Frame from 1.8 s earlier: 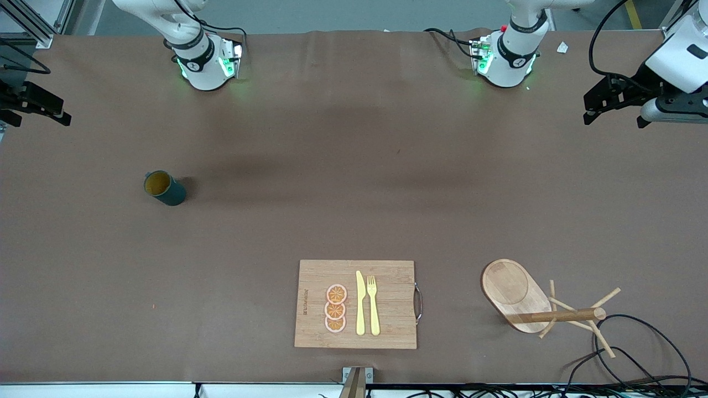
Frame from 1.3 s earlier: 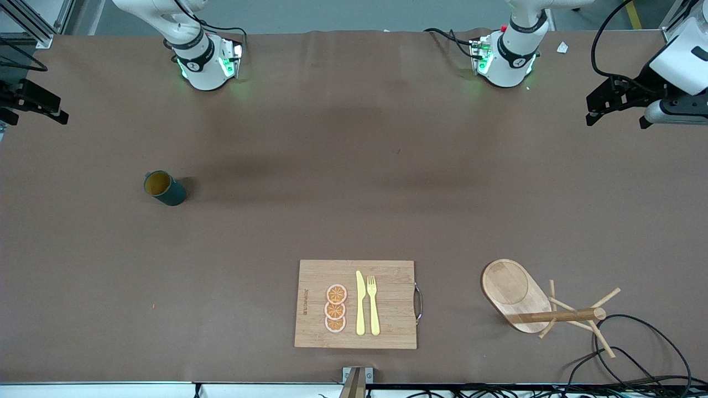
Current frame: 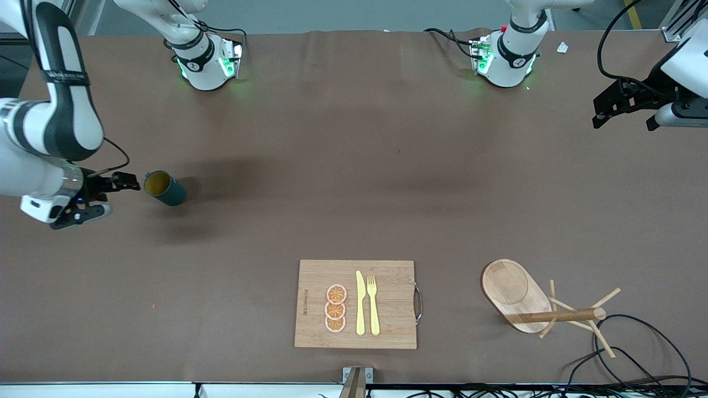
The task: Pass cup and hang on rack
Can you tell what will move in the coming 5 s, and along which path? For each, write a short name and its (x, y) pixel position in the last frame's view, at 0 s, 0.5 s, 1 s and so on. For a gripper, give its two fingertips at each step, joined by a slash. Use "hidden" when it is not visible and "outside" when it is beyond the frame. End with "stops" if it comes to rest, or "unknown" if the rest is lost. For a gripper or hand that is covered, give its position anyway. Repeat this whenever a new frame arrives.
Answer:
dark teal cup with yellow interior: (165, 188) (165, 188) (165, 188) (169, 186) (220, 180) (274, 174) (327, 175) (338, 180) (350, 185) (356, 188) (356, 188)
robot's right gripper: (107, 197)/(137, 186) (128, 196)/(155, 183) (137, 193)/(156, 184) (149, 189)/(150, 188) (181, 184)/(183, 184) (263, 171)/(265, 171) (317, 173)/(319, 173) (336, 180)/(337, 180) (340, 184)/(342, 184) (339, 186)/(350, 185) (322, 189)/(352, 185)

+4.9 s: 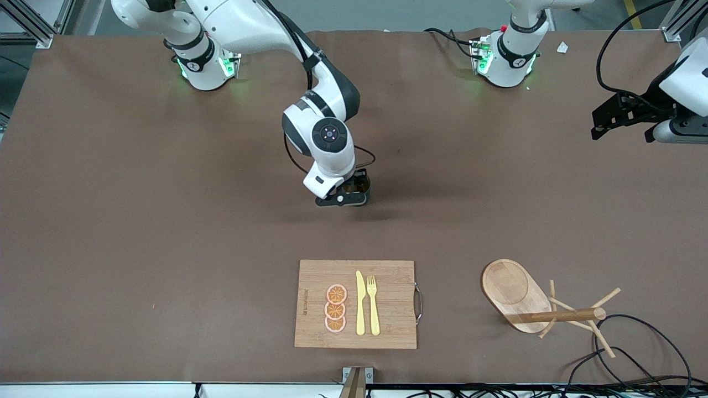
robot's left gripper: (595, 136)/(644, 138) (595, 136)/(645, 138) (584, 144)/(632, 147) (508, 157)/(551, 155) (434, 171)/(474, 164) (385, 170)/(420, 160) (354, 162)/(387, 150) (334, 159)/(363, 145) (325, 161)/(351, 147) (327, 172)/(351, 156) (329, 178)/(352, 164)
robot's right gripper: (327, 188)/(356, 185) (275, 190)/(308, 188) (185, 195)/(222, 193) (113, 191)/(151, 192) (75, 179)/(114, 180) (60, 169)/(99, 172) (48, 167)/(89, 169) (46, 167)/(87, 169) (44, 163)/(86, 166) (38, 148)/(80, 152) (30, 132)/(73, 136)

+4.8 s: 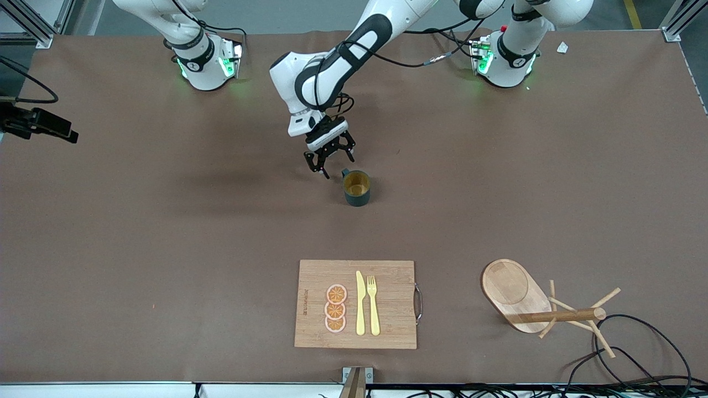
dark teal cup with yellow interior: (356, 188) (356, 188) (356, 188) (355, 191) (359, 192) (373, 196) (397, 203) (409, 209) (432, 222) (462, 239) (494, 261)
robot's left gripper: (329, 177)/(352, 161) (330, 182)/(351, 170) (336, 186)/(353, 176) (342, 185)/(350, 180) (341, 185)/(347, 182) (352, 187)/(358, 183) (379, 193)/(385, 188) (390, 198)/(396, 192) (411, 211)/(415, 204) (445, 226)/(445, 217) (506, 260)/(502, 250)
robot's right gripper: (32, 135)/(75, 139) (25, 127)/(69, 131) (21, 121)/(65, 125) (23, 120)/(67, 123) stops

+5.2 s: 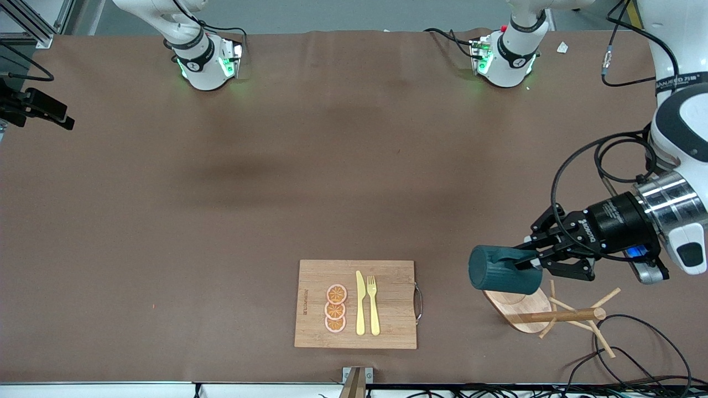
dark teal cup with yellow interior: (506, 270) (526, 277) (523, 282) (523, 287) (531, 293) (541, 300) (547, 302) stops
robot's left gripper: (516, 266)/(513, 256) (539, 271)/(536, 262) (533, 277)/(531, 268) (534, 281)/(533, 274) (544, 287)/(542, 280) (555, 294)/(552, 287) (561, 297)/(558, 289) (566, 301)/(562, 293) (564, 301)/(560, 293) (567, 301)/(562, 292) (583, 312)/(565, 283)

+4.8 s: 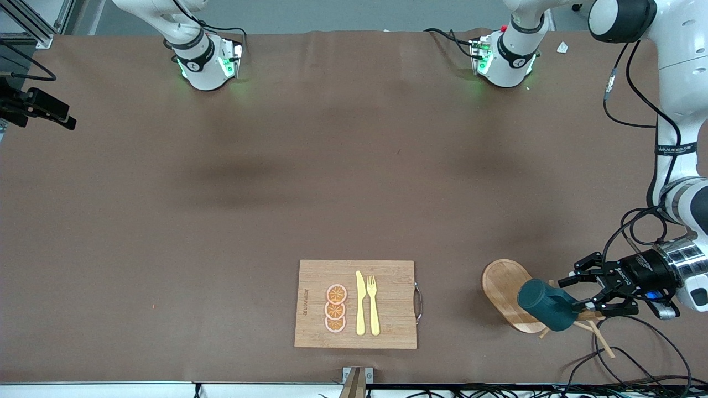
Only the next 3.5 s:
robot's left gripper: (574, 308)/(562, 287) (599, 306)/(578, 271) (578, 251)/(583, 224) (538, 200)/(574, 184) (566, 175)/(614, 169) (585, 132)/(636, 129) (586, 117)/(634, 114) (581, 114)/(630, 114)

